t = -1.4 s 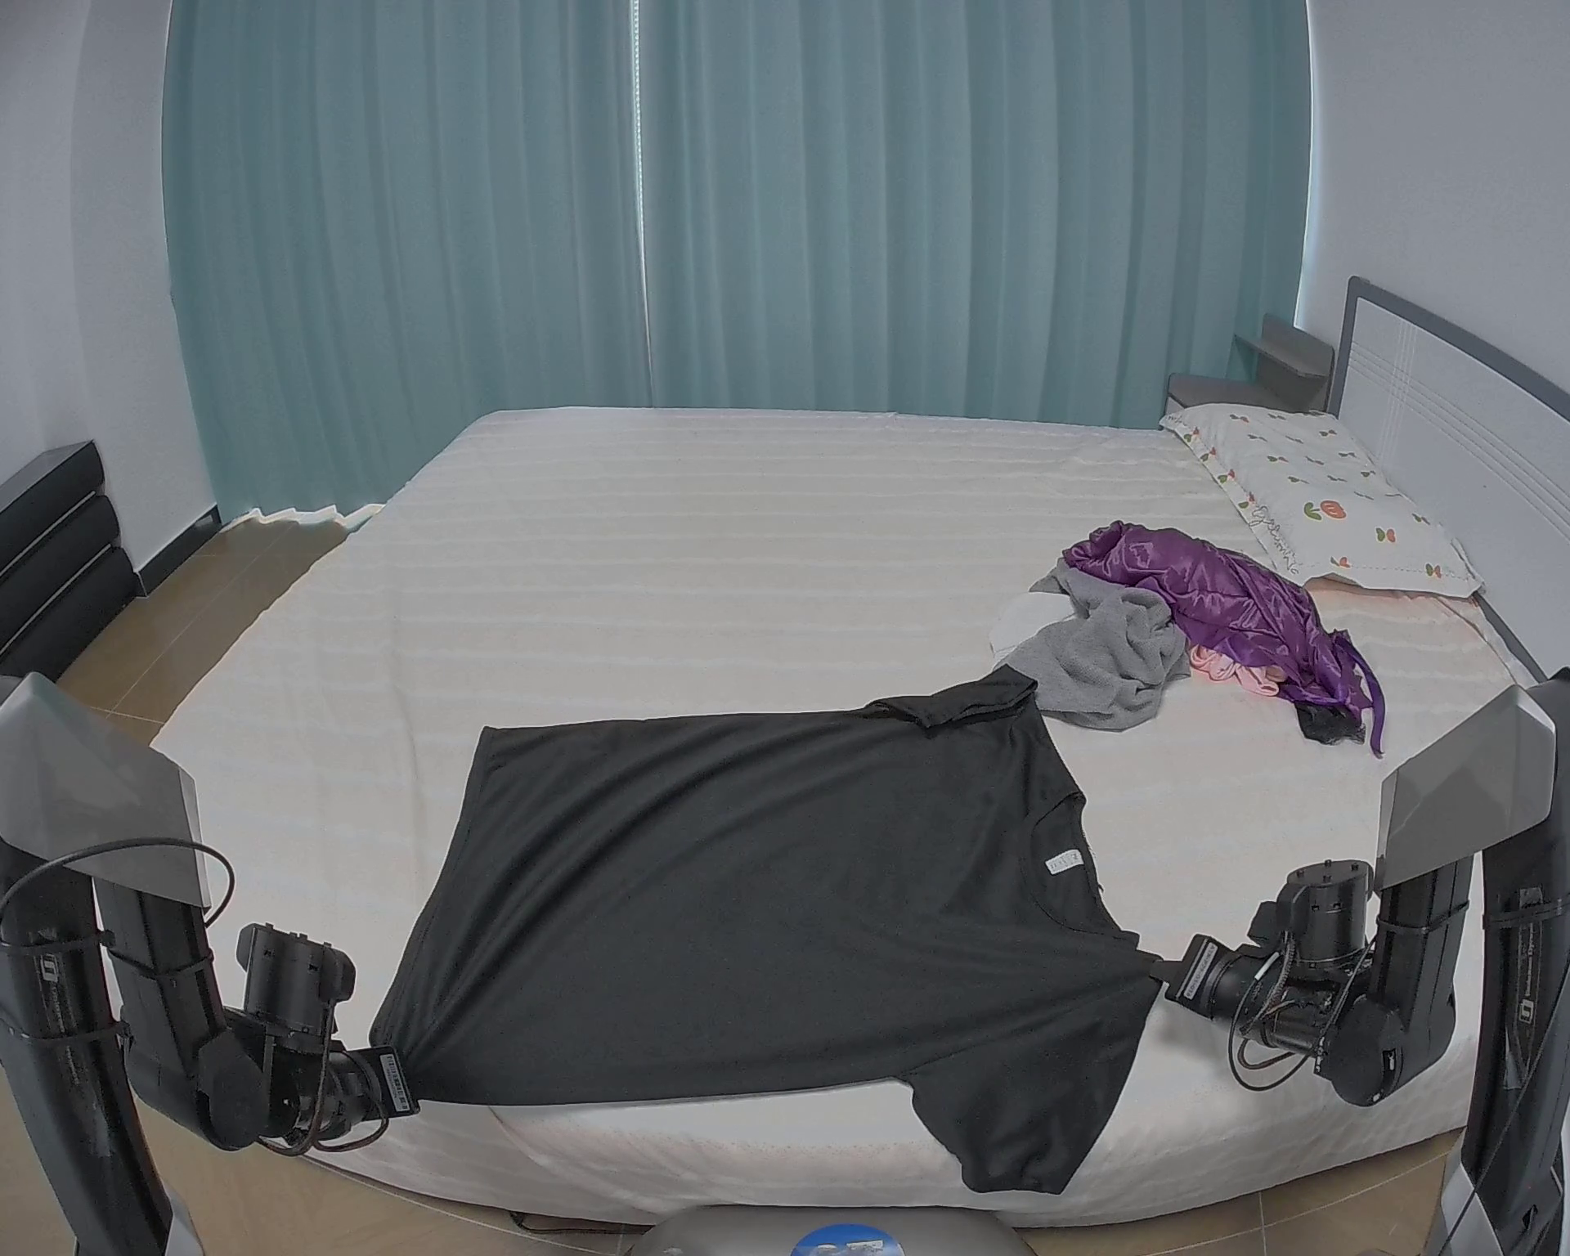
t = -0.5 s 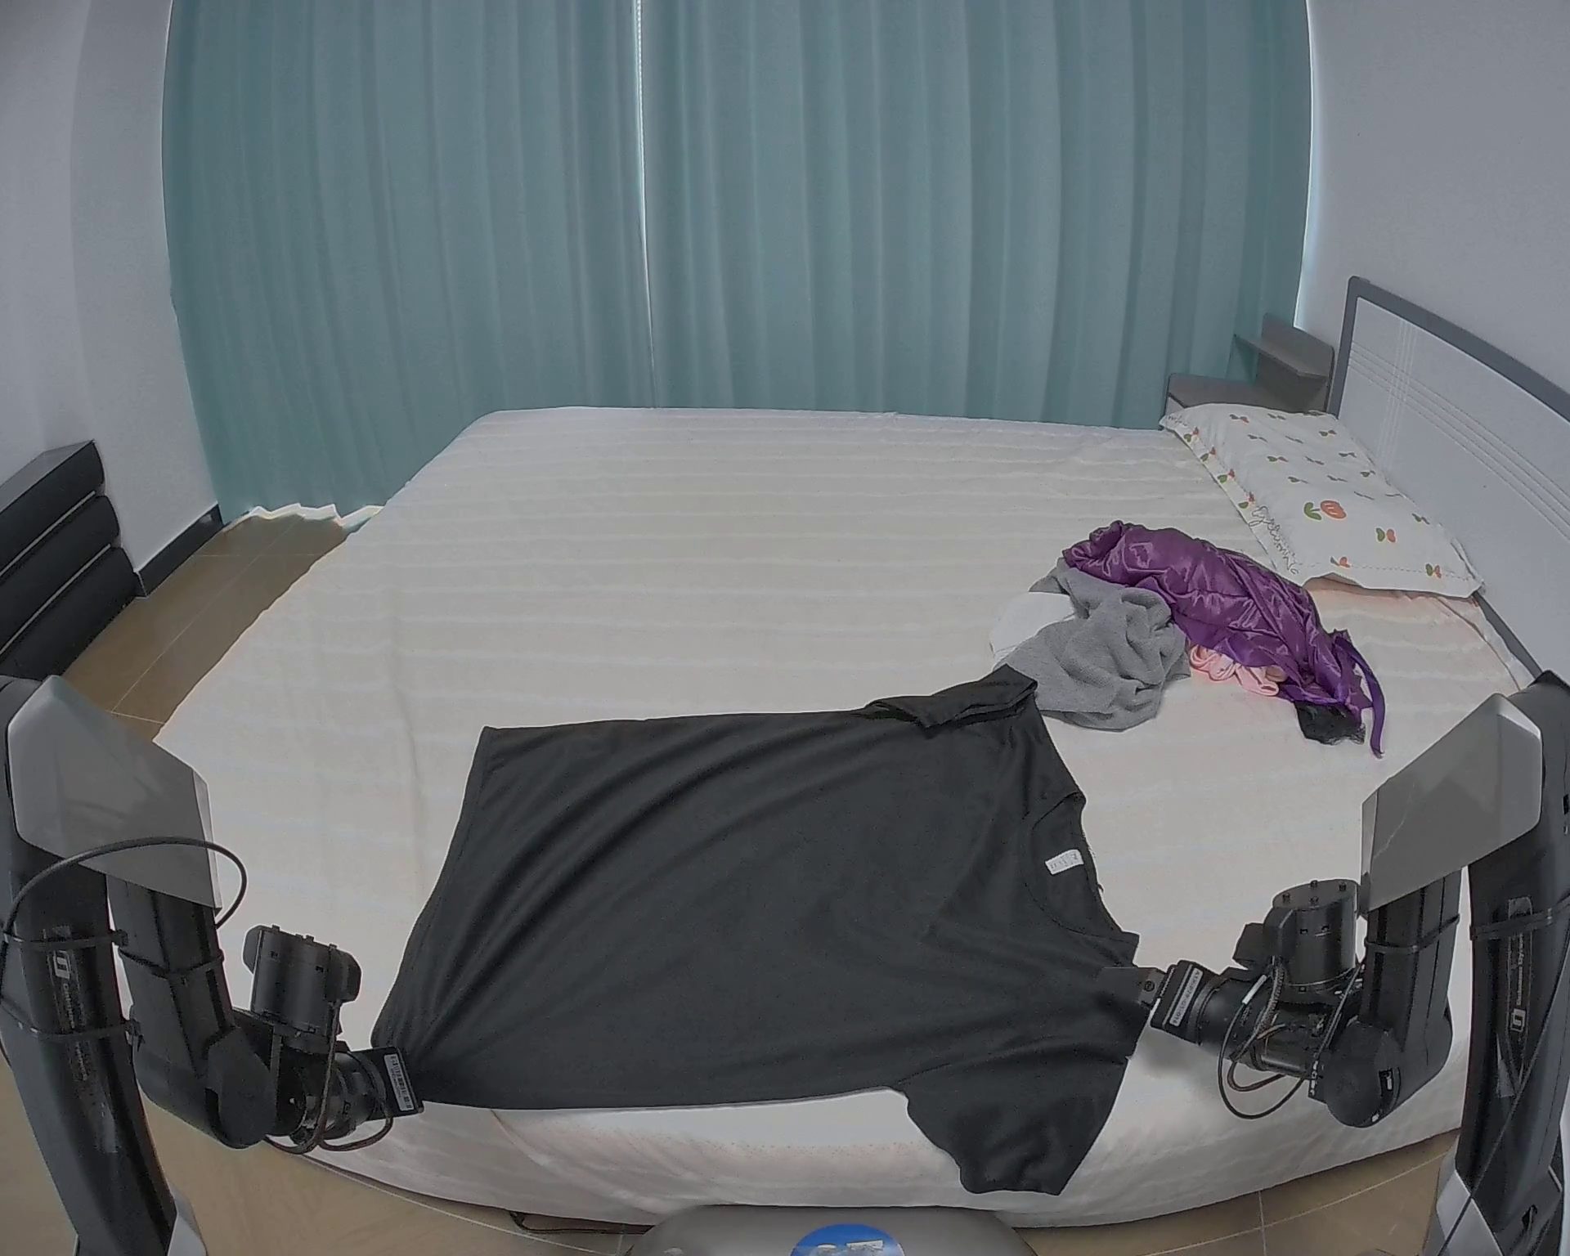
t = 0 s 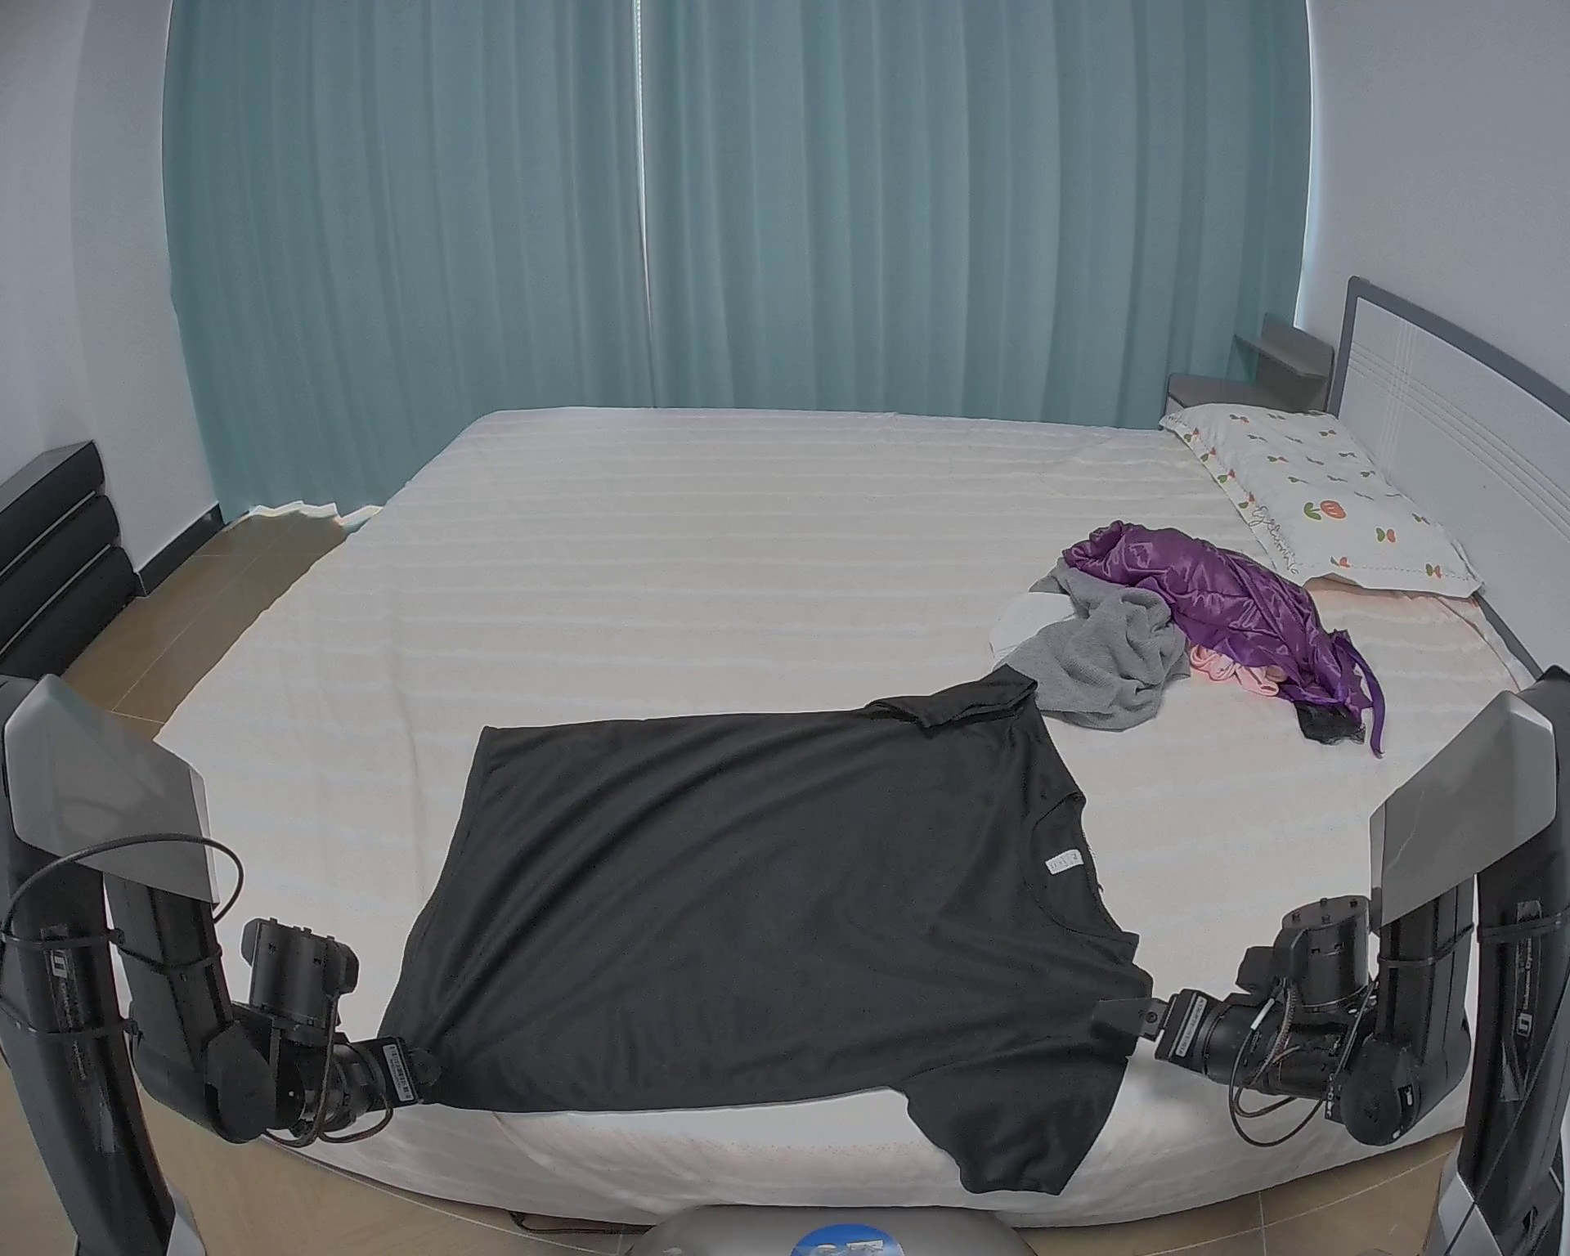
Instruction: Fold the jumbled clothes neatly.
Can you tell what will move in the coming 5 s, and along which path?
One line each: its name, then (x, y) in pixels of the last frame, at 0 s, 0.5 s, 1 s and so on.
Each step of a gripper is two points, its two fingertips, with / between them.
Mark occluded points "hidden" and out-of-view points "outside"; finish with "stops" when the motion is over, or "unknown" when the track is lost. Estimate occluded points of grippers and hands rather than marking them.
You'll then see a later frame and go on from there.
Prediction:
black T-shirt: (795, 918) (795, 918) (795, 918) (796, 920) (798, 923) (800, 925) (800, 925) (803, 925) (839, 925) (861, 947) (862, 962)
robot's left gripper: (341, 1079)/(430, 1064) (334, 1033)/(423, 997) (336, 1021)/(424, 983) (335, 1025)/(423, 987) (335, 1027)/(423, 989) (335, 1028)/(424, 991) (333, 1013)/(421, 974) (333, 972)/(414, 918) (334, 969)/(414, 914) (346, 954)/(418, 888) (385, 887)/(451, 815)
robot's right gripper: (1101, 1010)/(1173, 1041) (1071, 1072)/(1152, 1088) (1079, 1087)/(1101, 1089) (1108, 1094)/(1112, 1094) (1119, 1123)/(1123, 1123) (1121, 1154)/(1130, 1153) (1074, 1083)/(1161, 1086) (1112, 1018)/(1191, 1035) (1121, 996)/(1197, 1022) (1123, 979)/(1197, 1008) (1123, 958)/(1192, 996)

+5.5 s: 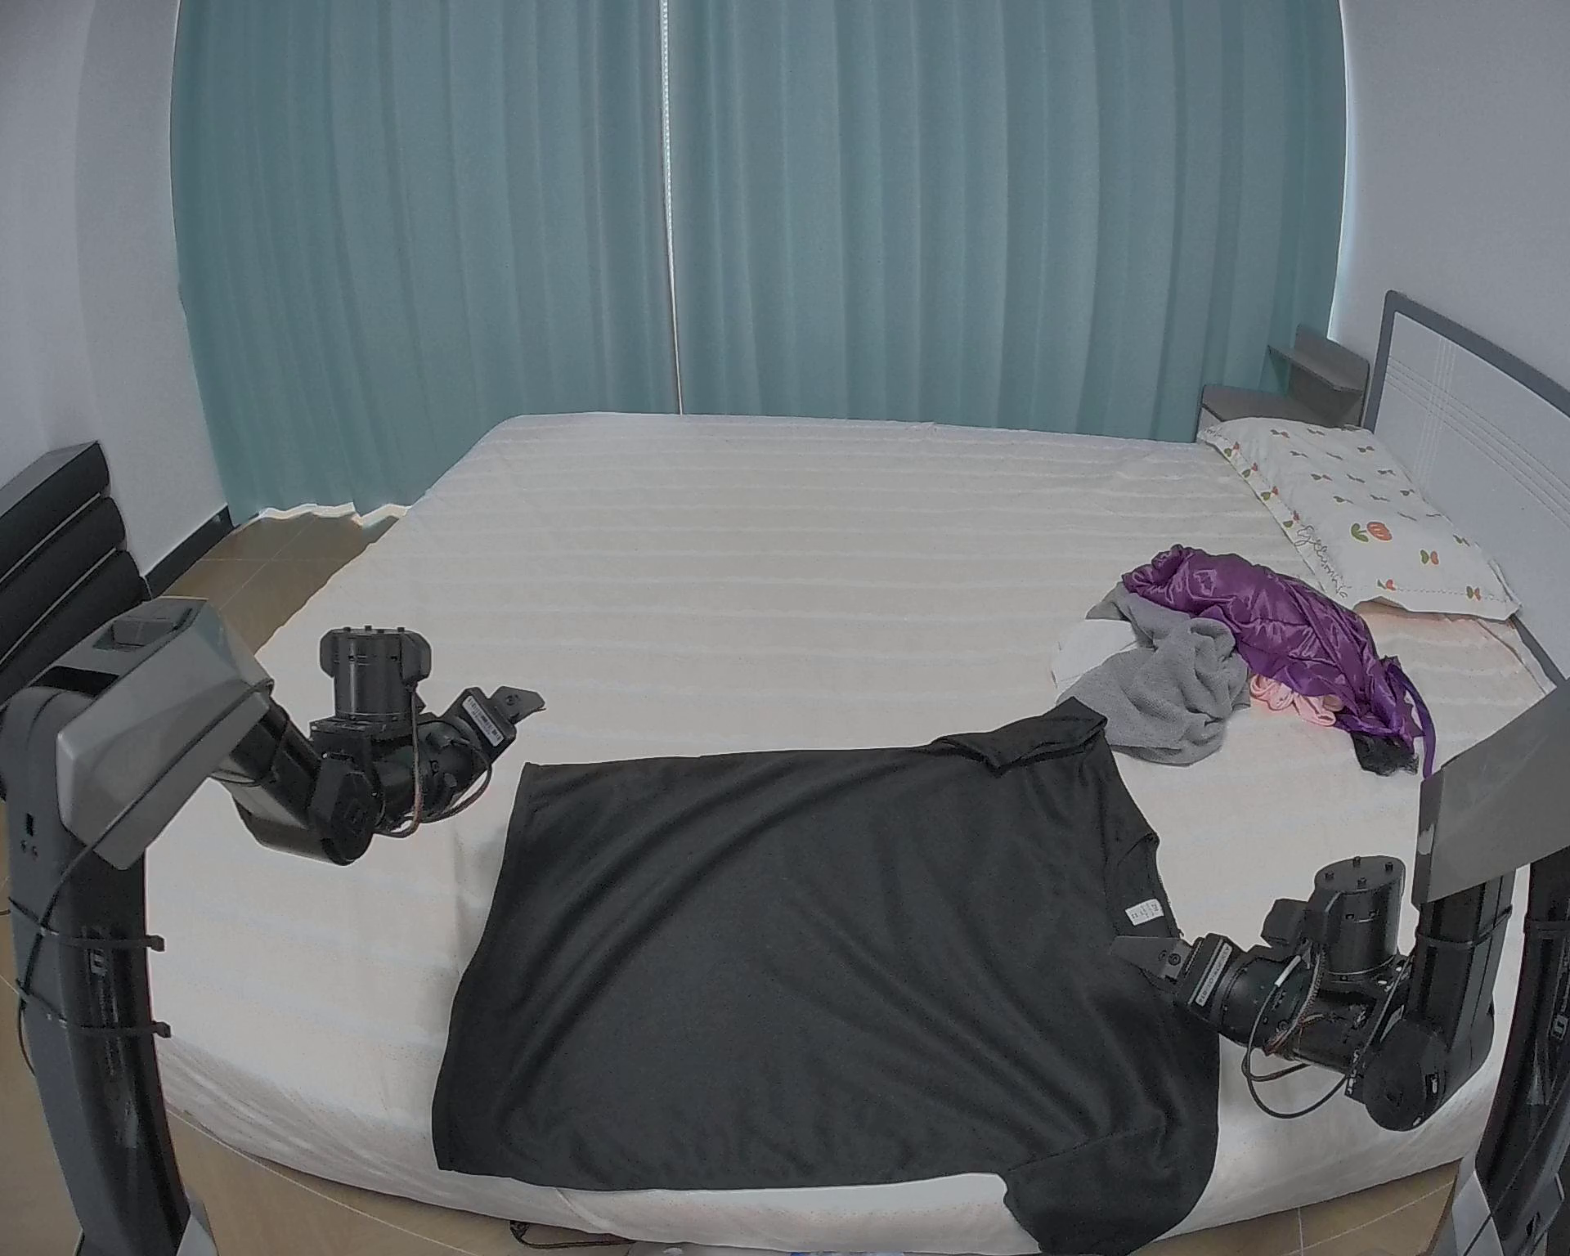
robot's left gripper: (471, 770)/(537, 702) (511, 765)/(574, 704) (513, 784)/(576, 726) (533, 749)/(536, 746) (508, 722)/(511, 719) (503, 723)/(506, 719) (483, 751)/(533, 700) (461, 792)/(511, 718) (433, 856)/(475, 768) (419, 876)/(454, 785) (422, 889)/(457, 799)
robot's right gripper: (1120, 946)/(1185, 990) (1114, 953)/(1178, 998) (1110, 962)/(1174, 1007) (1110, 963)/(1174, 1008) (1111, 958)/(1174, 1004) (1111, 939)/(1172, 991) (1121, 895)/(1175, 954) (1078, 825)/(1135, 888) (1011, 732)/(1073, 796) (991, 724)/(1055, 782) (987, 696)/(1045, 753)

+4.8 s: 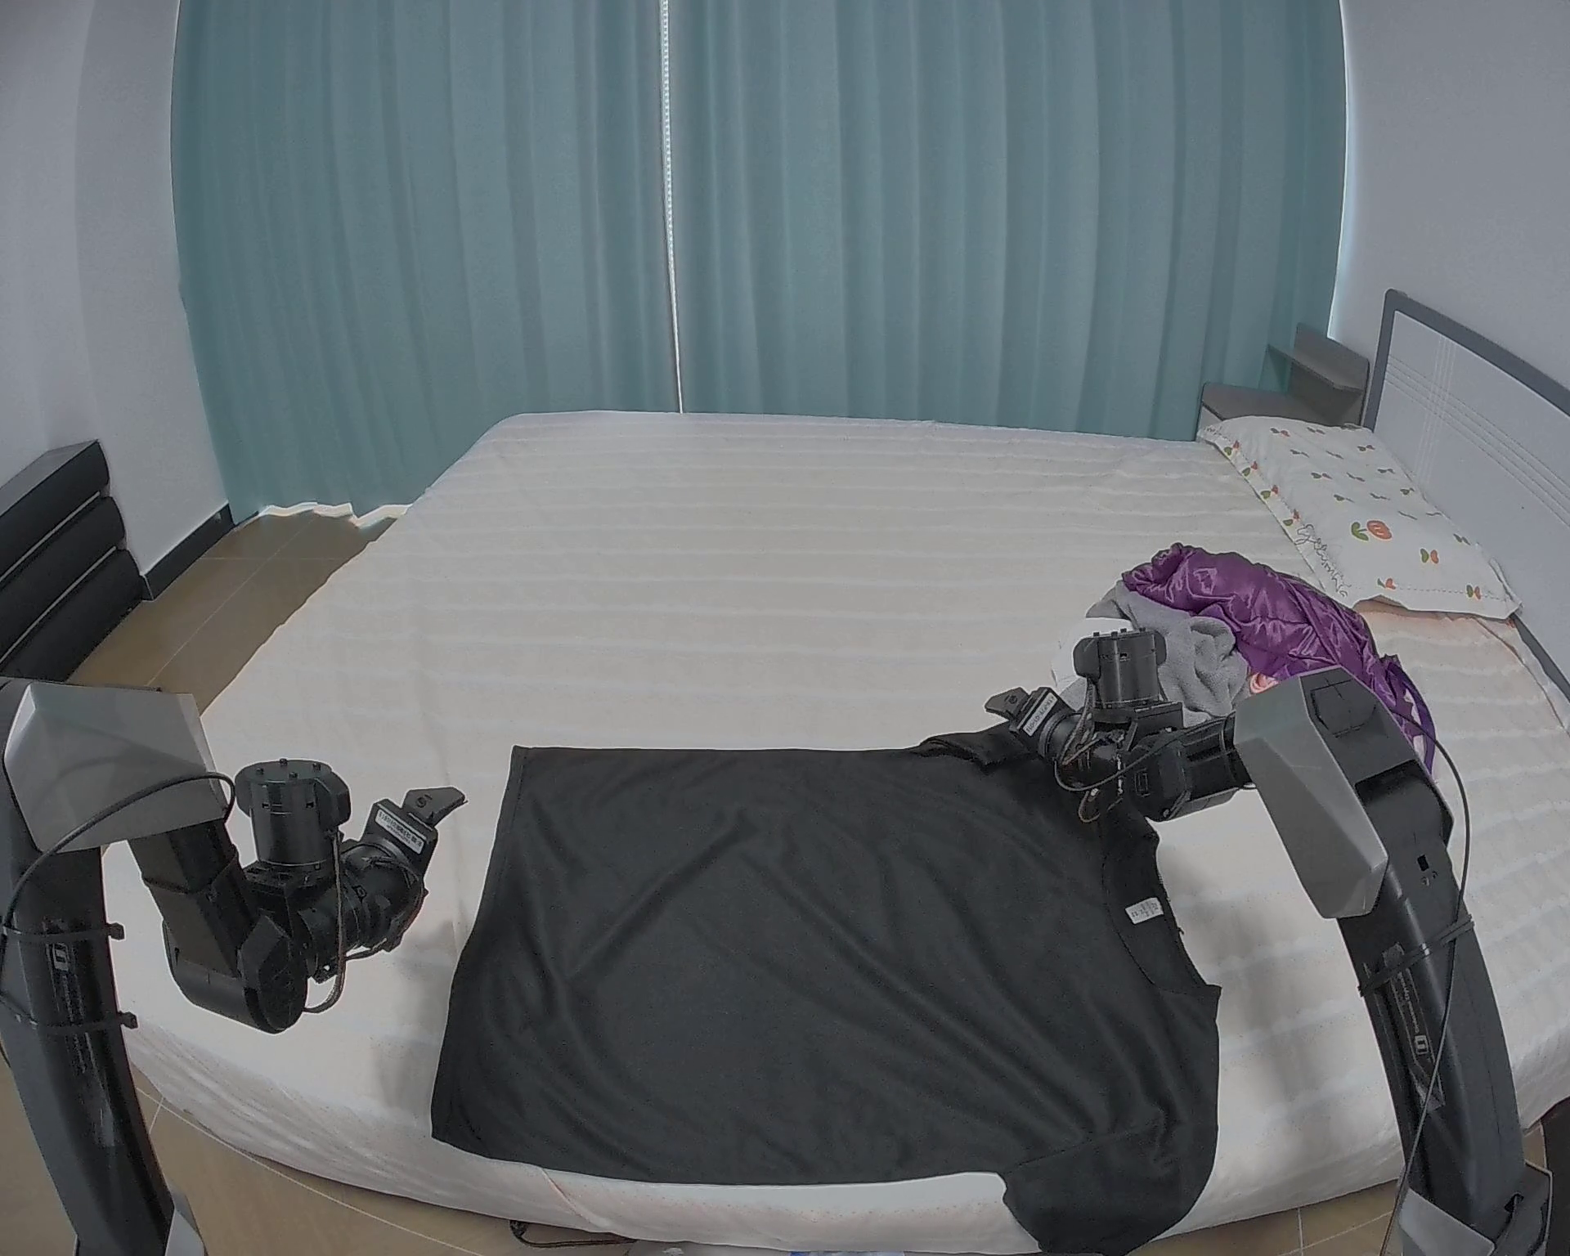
robot's left gripper: (421, 885)/(456, 795) (422, 892)/(458, 803) (423, 895)/(459, 806) (424, 899)/(462, 813) (424, 901)/(463, 814) (424, 902)/(465, 817) (425, 903)/(465, 817) (425, 902)/(465, 817) (425, 902)/(466, 817) (424, 907)/(465, 821) (418, 917)/(462, 832)
robot's right gripper: (994, 709)/(1055, 767) (995, 606)/(1046, 658) (1021, 652)/(1075, 702) (1057, 672)/(1111, 723) (1059, 698)/(1113, 748) (1083, 721)/(1095, 732) (1107, 709)/(1110, 712) (1106, 699)/(1108, 701) (1096, 692)/(1118, 710) (1088, 705)/(1144, 753) (1116, 775)/(1174, 830)

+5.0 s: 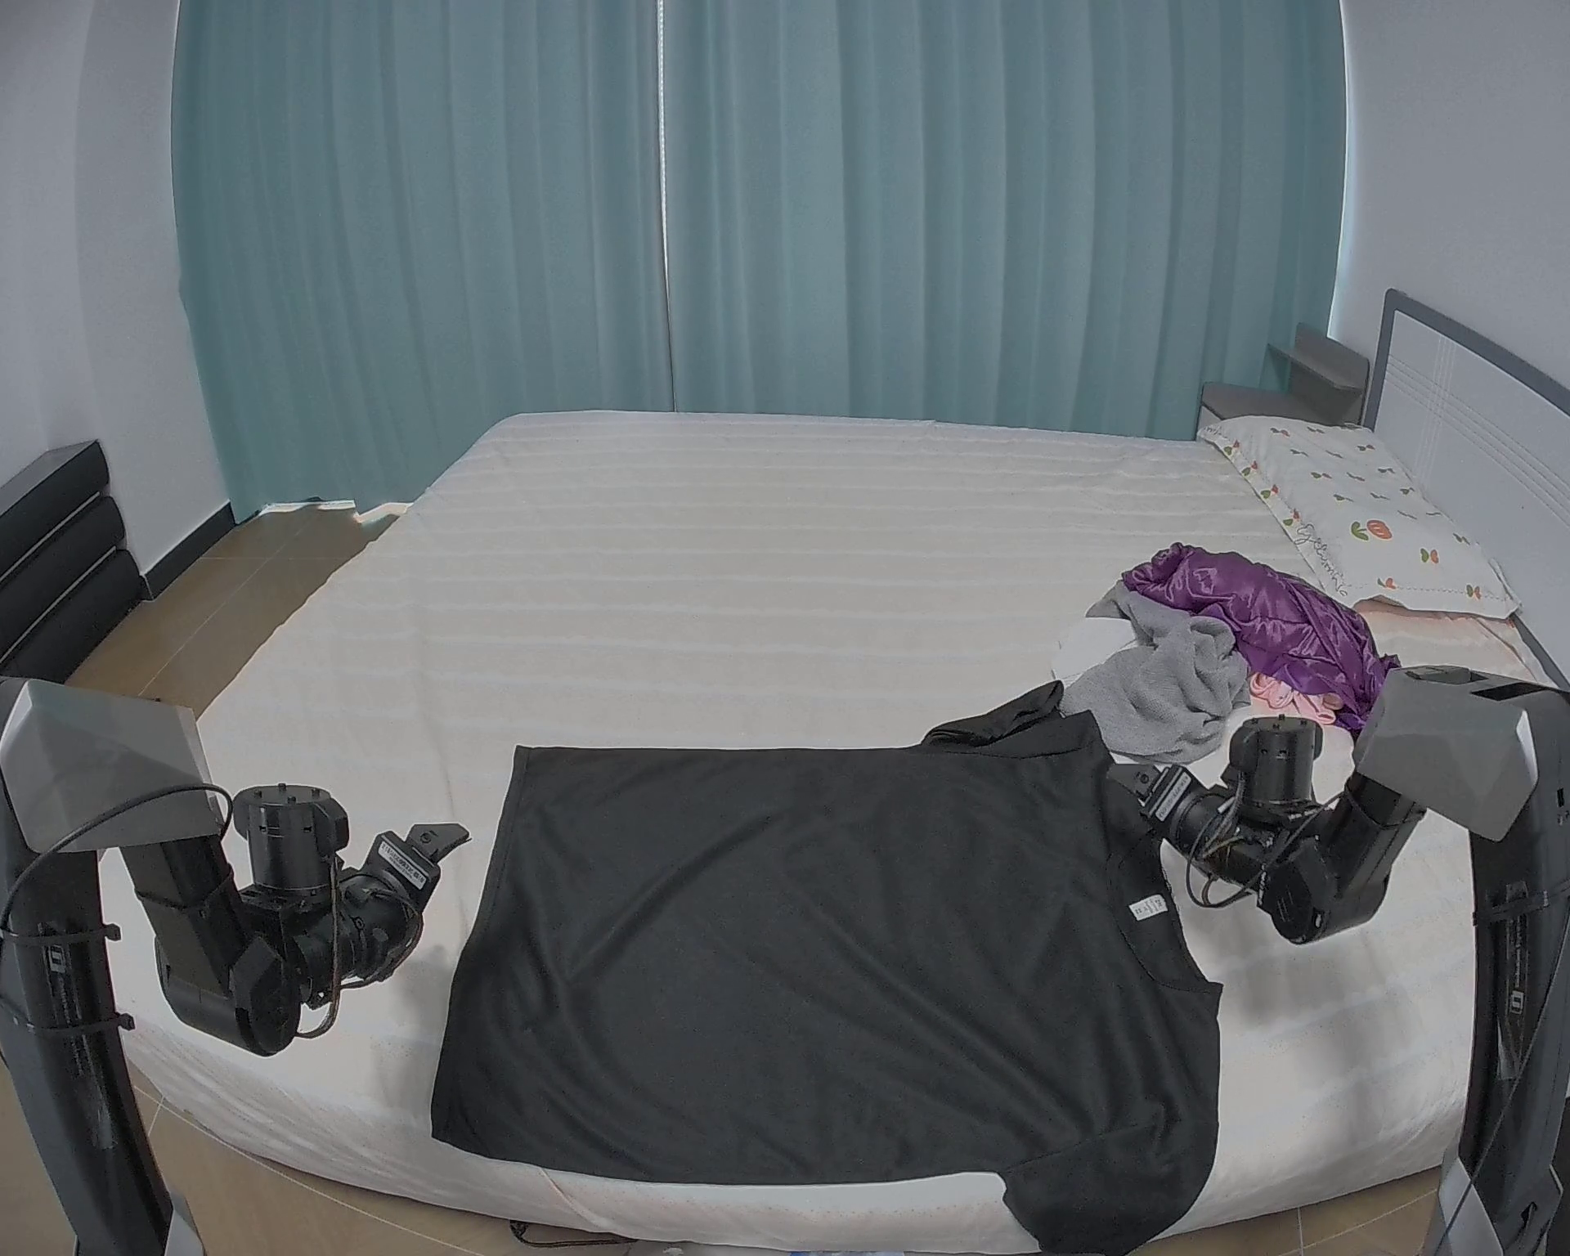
black T-shirt: (856, 969) (856, 969) (855, 955) (853, 933) (834, 919) (824, 922) stops
robot's left gripper: (418, 917)/(462, 832) (424, 928)/(472, 844) (428, 929)/(476, 846) (430, 927)/(477, 843) (442, 938)/(491, 855) (421, 996)/(494, 946) (410, 1072)/(498, 1059) (398, 1075)/(487, 1063) (412, 1073)/(417, 1073) (402, 1082)/(407, 1082) (392, 1066)/(397, 1065)
robot's right gripper: (1116, 775)/(1174, 830) (1126, 871)/(1171, 941) (1117, 922)/(1159, 996) (1115, 927)/(1158, 1001) (1114, 929)/(1157, 1002) (1114, 930)/(1157, 1003) (1114, 933)/(1157, 1006) (1112, 934)/(1156, 1007) (1112, 935)/(1156, 1007) (1112, 934)/(1157, 1005) (1111, 952)/(1172, 1002)

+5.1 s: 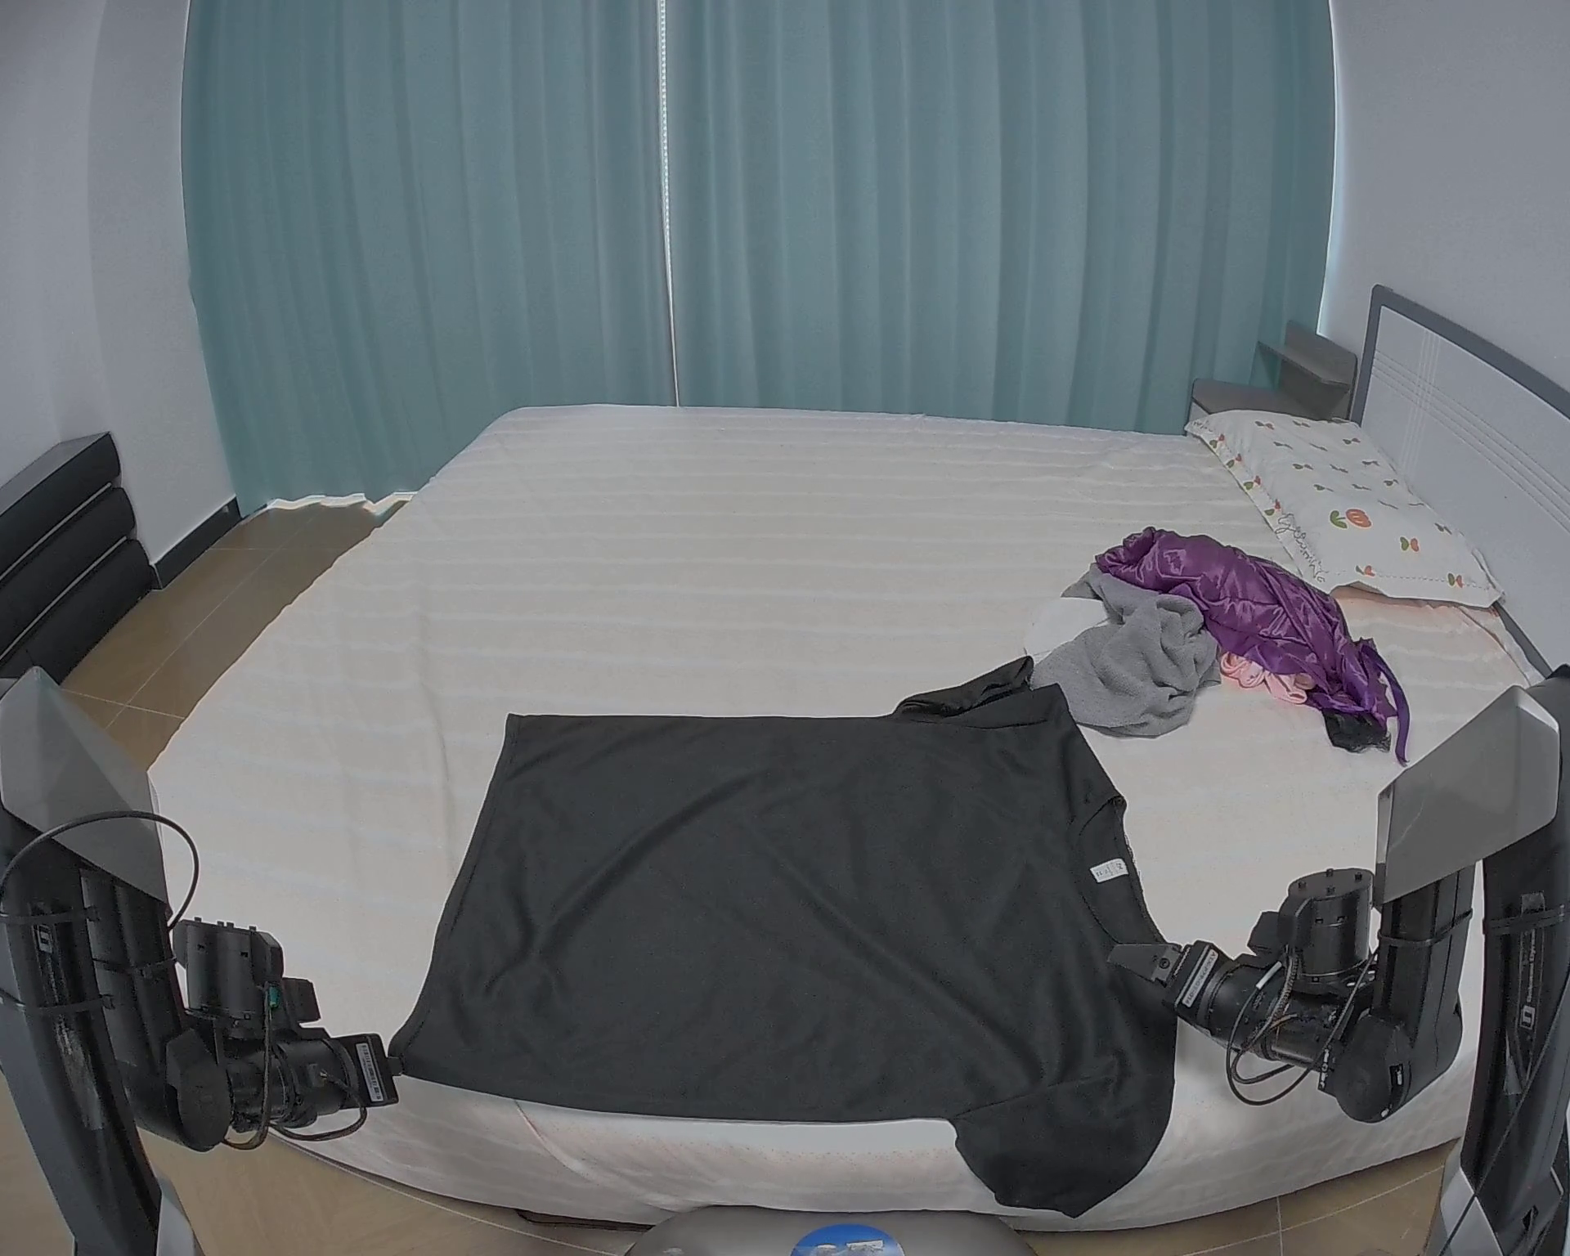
robot's right gripper: (1117, 954)/(1180, 1001) (1132, 979)/(1176, 1005) (1161, 929)/(1164, 931) (1134, 879)/(1137, 882) (1115, 862)/(1176, 908) (1111, 1016)/(1179, 1028) (1089, 1055)/(1159, 1063) (1118, 1053)/(1136, 1056) (1149, 1063)/(1153, 1064) (1177, 1061)/(1181, 1062) (1212, 1115)/(1216, 1115)

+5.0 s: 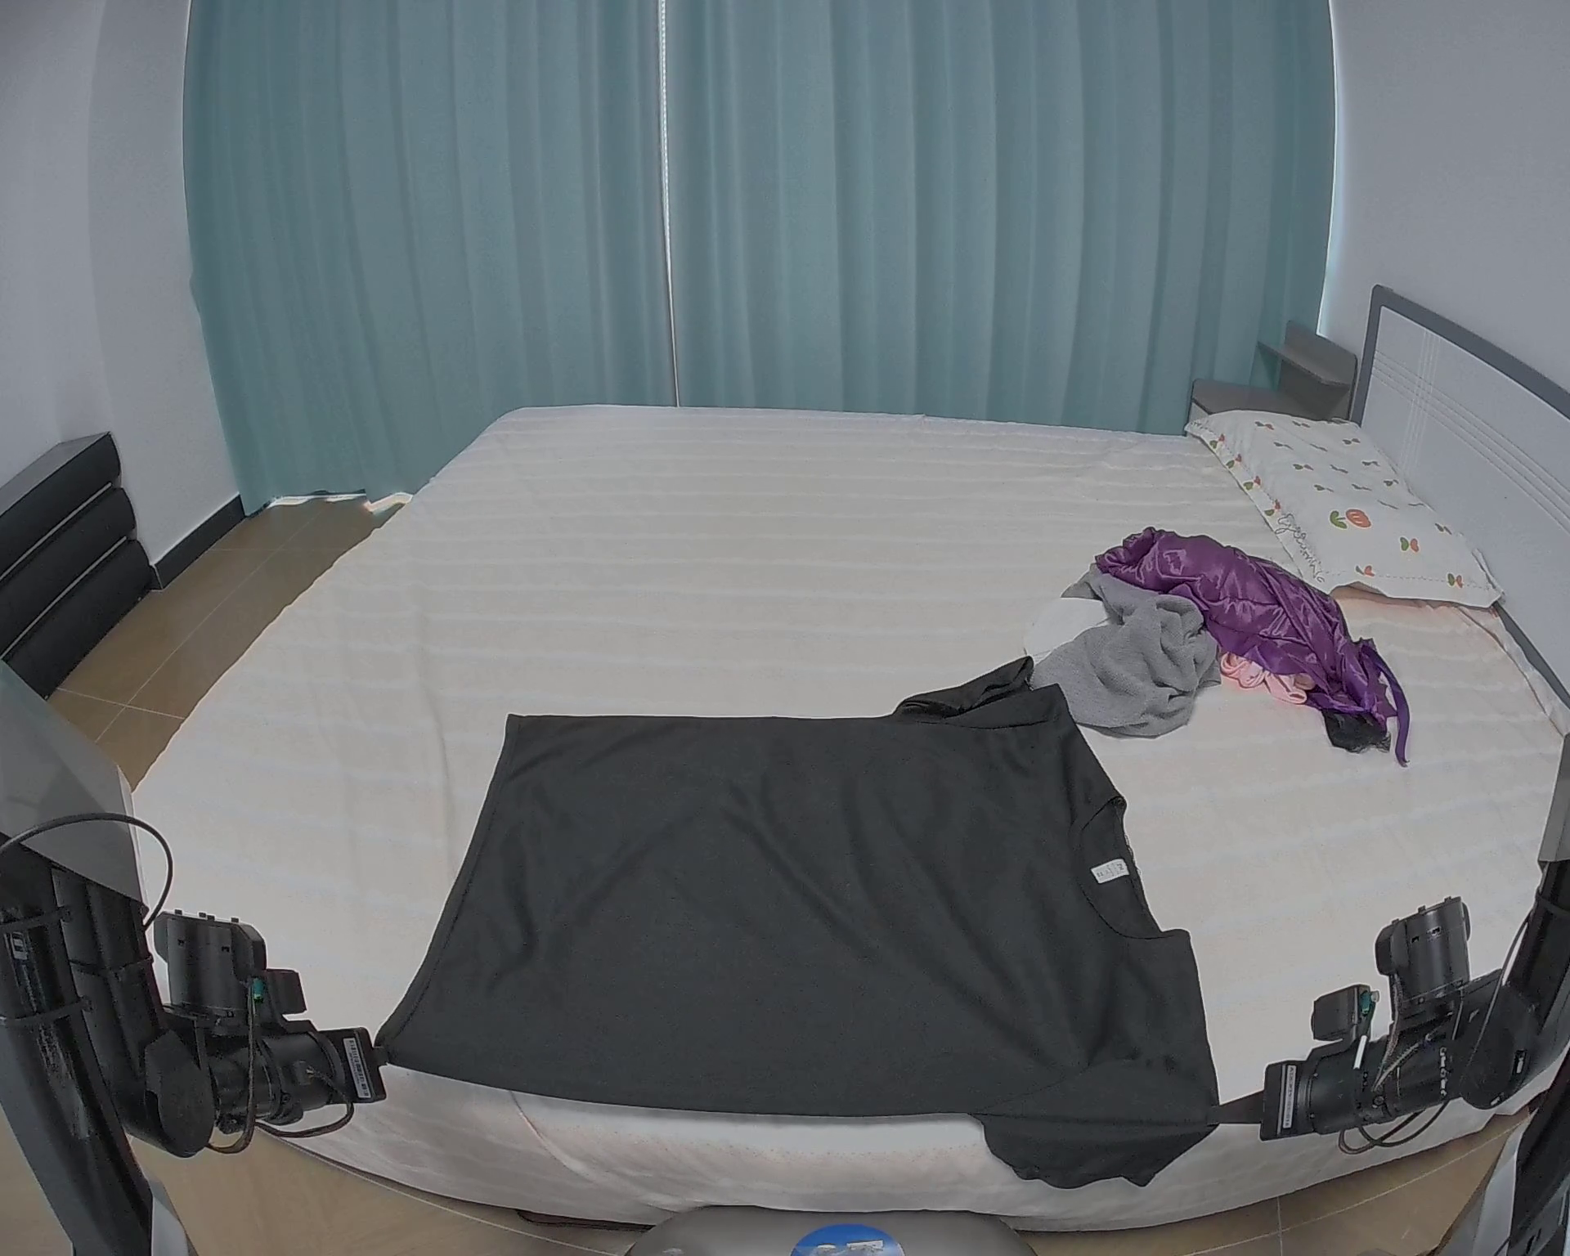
black T-shirt: (824, 922) (827, 936) (829, 956) (829, 972) (827, 940) (825, 921) stops
robot's left gripper: (376, 1052)/(381, 1051) (370, 1079)/(375, 1079) (361, 1114)/(367, 1115) (345, 1135)/(351, 1137) (342, 1069)/(348, 1069) (359, 952)/(365, 951) (374, 932)/(380, 931) (381, 937)/(386, 936) (404, 928)/(409, 927) (437, 925)/(443, 923) (403, 937)/(485, 894)
robot's right gripper: (1212, 1115)/(1216, 1115) (1232, 1113)/(1236, 1113) (1251, 1133)/(1255, 1132) (1258, 1159)/(1262, 1158) (1265, 1098)/(1269, 1097) (1258, 982)/(1262, 982) (1232, 947)/(1236, 948) (1222, 930)/(1226, 931) (1195, 908)/(1199, 909) (1169, 913)/(1177, 915) (1133, 917)/(1198, 947)

